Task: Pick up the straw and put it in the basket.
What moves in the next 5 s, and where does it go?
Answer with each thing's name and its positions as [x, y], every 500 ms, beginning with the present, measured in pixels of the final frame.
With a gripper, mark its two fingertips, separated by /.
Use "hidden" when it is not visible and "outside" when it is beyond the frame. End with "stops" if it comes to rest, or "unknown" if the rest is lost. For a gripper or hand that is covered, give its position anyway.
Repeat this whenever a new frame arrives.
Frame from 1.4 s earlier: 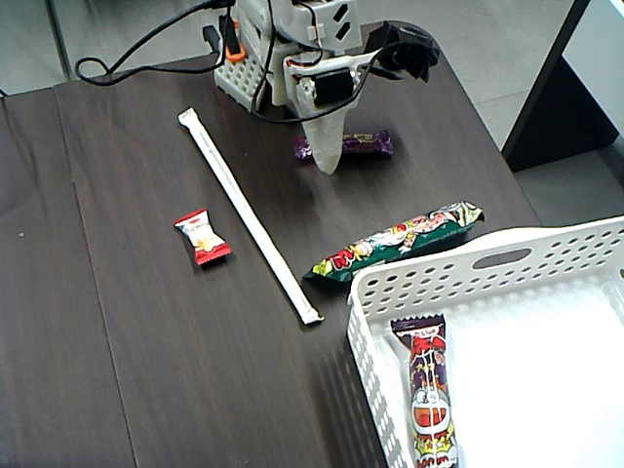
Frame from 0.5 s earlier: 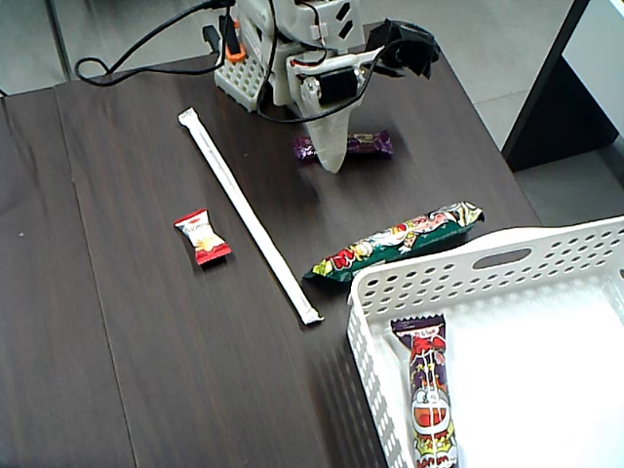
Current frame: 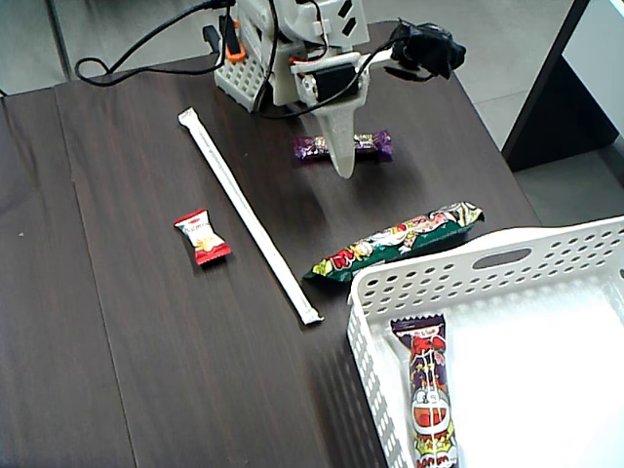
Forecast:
white paper-wrapped straw: [250, 216] [250, 216] [250, 216] [250, 216] [250, 216] [250, 216] [250, 216] [247, 216] [249, 213] [243, 202] [280, 220]
red and white candy packet: [203, 237] [203, 237] [203, 237] [200, 238] [194, 240] [187, 243] stops
green snack packet: [396, 243] [396, 243] [396, 243] [396, 243] [396, 243] [396, 243] [396, 243] [407, 239] [416, 235] stops
white robot gripper: [346, 176]/[345, 171] [294, 184]/[308, 174] [242, 191]/[270, 177] [210, 200]/[248, 182] [209, 212]/[249, 190] [208, 224]/[249, 197] [207, 230]/[248, 201] [221, 221]/[242, 205] [233, 213]/[241, 204] [223, 200]/[232, 191] [257, 216]/[269, 210]

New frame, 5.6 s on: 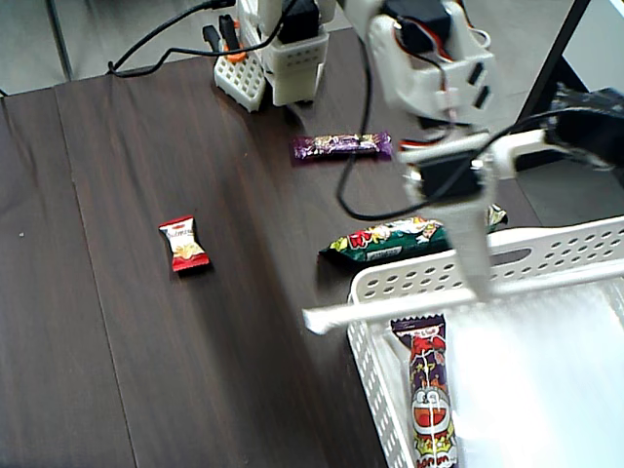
white paper-wrapped straw: [501, 290] [603, 318] [621, 339] [606, 435] stops
white robot gripper: [484, 297]/[483, 288] [594, 326]/[591, 317] [620, 343]/[615, 333] [585, 388]/[602, 361] [565, 392]/[576, 359] [532, 310]/[535, 295] [443, 206]/[444, 198] [353, 162]/[355, 156] [325, 162]/[326, 156] [318, 167]/[318, 161] [317, 172]/[318, 166]

